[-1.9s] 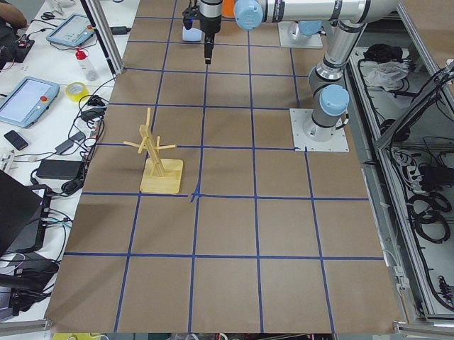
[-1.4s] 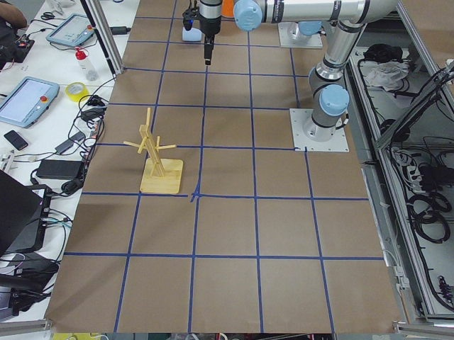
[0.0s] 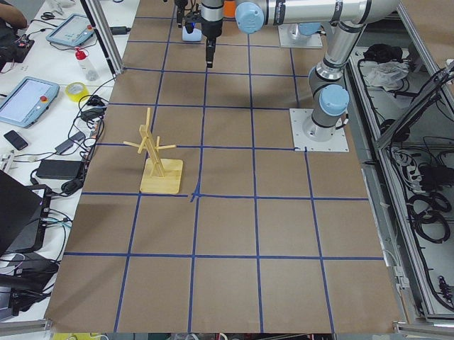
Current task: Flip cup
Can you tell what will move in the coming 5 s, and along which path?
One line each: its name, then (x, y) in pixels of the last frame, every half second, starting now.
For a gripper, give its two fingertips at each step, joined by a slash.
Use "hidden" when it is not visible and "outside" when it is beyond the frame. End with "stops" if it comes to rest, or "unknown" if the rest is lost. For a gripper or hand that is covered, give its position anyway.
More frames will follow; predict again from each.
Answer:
light blue cup: (192, 35) (192, 35) (192, 35) (192, 35) (191, 34) (191, 33) (190, 31) (191, 42) (192, 54) (196, 67) (197, 71)
robot's left gripper: (210, 68)/(211, 55) (210, 68)/(211, 55) (210, 68)/(211, 55) (209, 68)/(210, 55) (210, 69)/(211, 55) (210, 70)/(211, 56) (206, 71)/(208, 57) (205, 79)/(205, 65) (207, 87)/(207, 72) stops
robot's right gripper: (181, 29)/(183, 20) (183, 35)/(185, 26) (186, 38)/(187, 29) (187, 40)/(188, 31) (187, 41)/(189, 31) (187, 40)/(188, 32) (186, 36)/(186, 28) (190, 47)/(187, 38) (199, 61)/(189, 54) (205, 73)/(192, 69) (206, 75)/(193, 72)

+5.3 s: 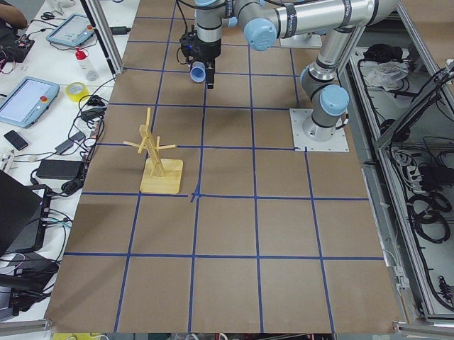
robot's left gripper: (211, 89)/(210, 73) (212, 90)/(212, 74) (216, 89)/(215, 73) (215, 90)/(214, 74) (211, 87)/(209, 73) (198, 78)/(197, 62) (195, 80)/(195, 64) (197, 83)/(196, 67) (200, 80)/(199, 66) (202, 78)/(201, 65) (201, 74)/(200, 67)
robot's right gripper: (207, 76)/(193, 73) (207, 74)/(192, 70) (205, 66)/(189, 61) (204, 44)/(189, 37) (205, 16)/(195, 9) outside outside outside outside stops

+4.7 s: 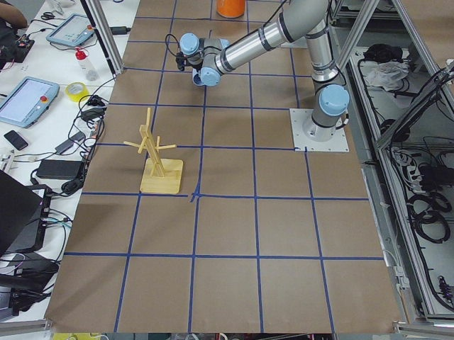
light blue cup: (199, 75) (197, 77) (194, 78) (189, 82) (179, 89) (174, 99) (172, 110) (172, 114) stops
robot's left gripper: (202, 77)/(201, 65) (200, 74)/(199, 67) (193, 75)/(192, 72) (188, 76)/(188, 75) (179, 81)/(180, 81) (173, 96)/(173, 96) (173, 106)/(173, 105) (173, 109)/(173, 108) (174, 106)/(174, 96) (184, 82)/(185, 68) (201, 64)/(201, 49)

